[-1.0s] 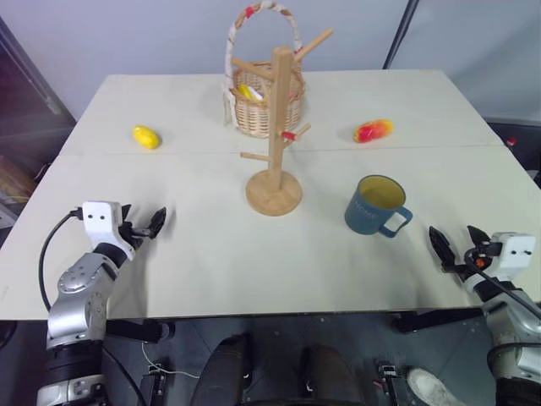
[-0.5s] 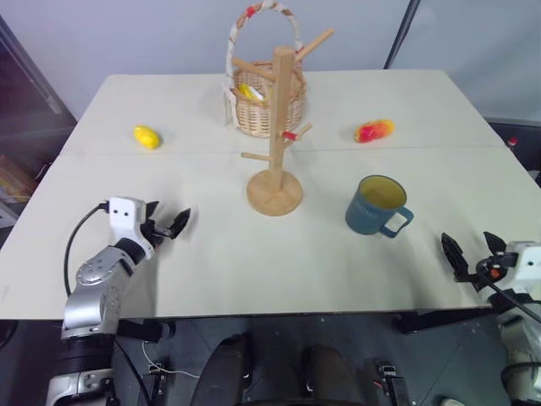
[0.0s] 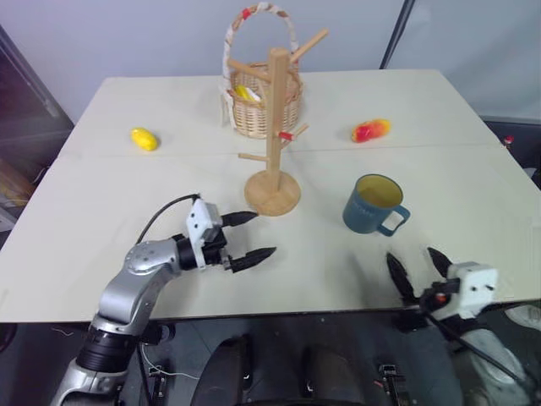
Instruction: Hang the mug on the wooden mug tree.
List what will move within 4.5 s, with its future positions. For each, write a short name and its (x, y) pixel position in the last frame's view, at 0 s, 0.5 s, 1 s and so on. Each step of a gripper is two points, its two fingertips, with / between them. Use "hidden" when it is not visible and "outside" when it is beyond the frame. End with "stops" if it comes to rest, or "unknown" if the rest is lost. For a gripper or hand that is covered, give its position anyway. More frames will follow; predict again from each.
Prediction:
blue mug with yellow interior: (376, 205) (376, 205) (373, 210) (369, 217) (345, 223) (313, 194) (286, 172) (281, 167) (287, 166) (281, 165)
left gripper: (258, 214)/(276, 248) (293, 215)/(308, 259) (294, 214)/(309, 258) (294, 213)/(309, 257) (280, 208)/(297, 247) (254, 184)/(276, 218) (233, 166)/(258, 199) (221, 159)/(245, 192) (207, 162)/(233, 187) (179, 173)/(210, 185)
right gripper: (388, 252)/(428, 247) (387, 235)/(429, 235) (389, 230)/(419, 228) (389, 224)/(404, 222) (368, 211)/(372, 208) (331, 172)/(335, 168) (301, 143)/(304, 138) (297, 140)/(303, 132) (320, 150)/(337, 128) (347, 177)/(372, 152)

